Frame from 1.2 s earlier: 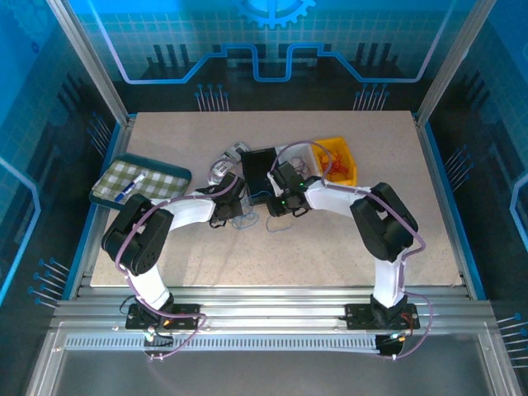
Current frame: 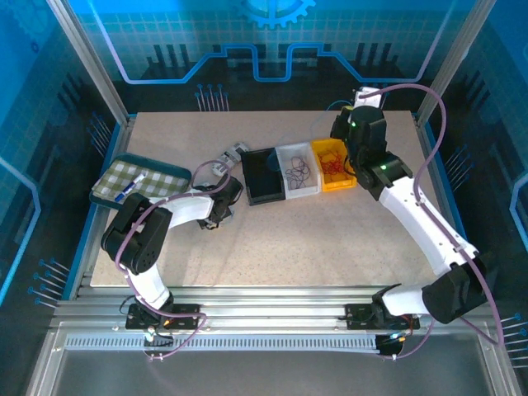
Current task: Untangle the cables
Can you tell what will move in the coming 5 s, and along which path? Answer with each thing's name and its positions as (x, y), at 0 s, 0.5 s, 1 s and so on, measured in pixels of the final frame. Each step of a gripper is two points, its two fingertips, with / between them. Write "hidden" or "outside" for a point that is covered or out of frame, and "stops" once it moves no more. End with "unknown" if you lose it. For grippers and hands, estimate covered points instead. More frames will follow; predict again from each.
thin blue cable: (300, 134) (331, 111) (304, 122) (277, 133) (271, 133) (267, 148) (262, 167) (263, 179) stops
robot's left gripper: (208, 215)/(208, 215) (208, 214)/(208, 214) (209, 214)/(209, 214) (208, 214)/(208, 214) (209, 214)/(209, 214) (208, 214)/(208, 214) (208, 214)/(208, 214) (212, 207)/(212, 207) (216, 185)/(218, 185) (217, 204)/(232, 201) (226, 206)/(232, 205)
robot's right gripper: (350, 110)/(350, 110) (347, 99)/(347, 99) (294, 114)/(294, 114) (283, 119)/(283, 119) (283, 110)/(283, 110) (274, 126)/(274, 126) (265, 152)/(265, 152) (260, 153)/(273, 153) (268, 153)/(281, 153) (275, 152)/(288, 152) (279, 156)/(291, 157)

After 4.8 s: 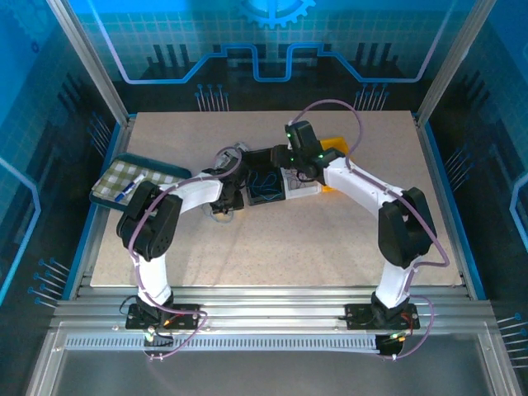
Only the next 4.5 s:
thin blue cable: (220, 211) (234, 200) (247, 189) (261, 177) stops
robot's left gripper: (221, 207)/(234, 205) (218, 203)/(218, 203) (238, 160)/(238, 160) (252, 159)/(272, 155) (189, 177)/(217, 167) (144, 203)/(171, 188) (163, 191)/(191, 186) (158, 185)/(187, 179) (158, 184)/(187, 179) (166, 184)/(195, 182)
robot's right gripper: (277, 154)/(290, 154) (280, 157)/(293, 157) (290, 156)/(302, 157) (303, 152)/(316, 153) (361, 162)/(375, 165) (346, 195)/(374, 193) (342, 184)/(370, 181) stops

